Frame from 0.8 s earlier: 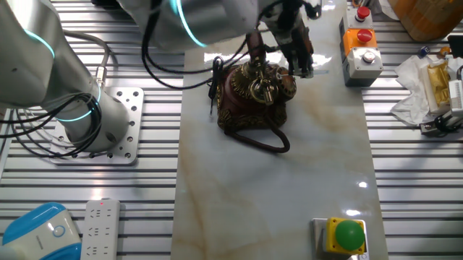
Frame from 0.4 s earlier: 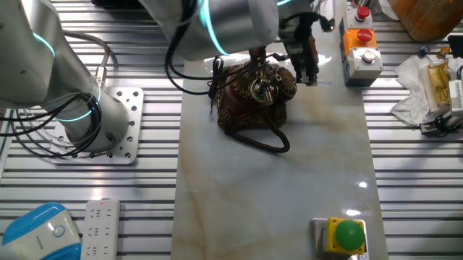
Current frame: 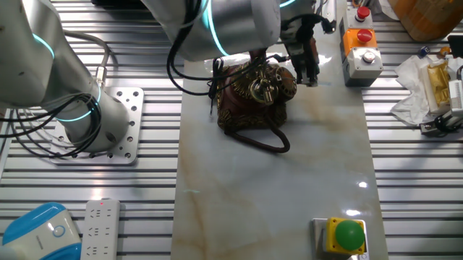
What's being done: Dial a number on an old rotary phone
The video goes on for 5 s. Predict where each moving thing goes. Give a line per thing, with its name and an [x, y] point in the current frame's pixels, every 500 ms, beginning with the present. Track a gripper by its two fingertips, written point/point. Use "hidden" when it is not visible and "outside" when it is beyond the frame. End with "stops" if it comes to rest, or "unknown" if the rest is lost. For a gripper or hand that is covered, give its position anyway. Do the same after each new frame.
thin dialing stick: [309, 83] [305, 79] [301, 77] [305, 79] [305, 78] [305, 78] [305, 78] [305, 78] [306, 78] [306, 80] [307, 83]

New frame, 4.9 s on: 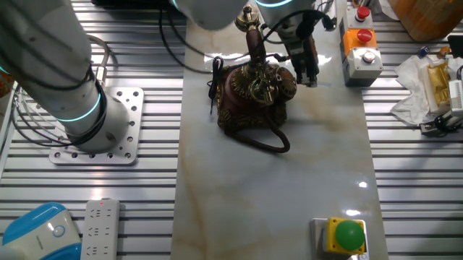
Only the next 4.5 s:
thin dialing stick: [307, 83] [306, 81] [307, 79] [312, 77] [313, 74] [312, 71] [312, 69] [310, 64] [308, 61] [307, 60]
gripper: [313, 81]/[313, 83] [314, 79]/[314, 81] [311, 78]/[311, 81] [315, 78]/[315, 80] [315, 74]/[315, 76] [316, 72]/[316, 74] [316, 70]/[316, 73] [313, 66]/[313, 69] [312, 63]/[312, 66] [309, 61]/[310, 64]

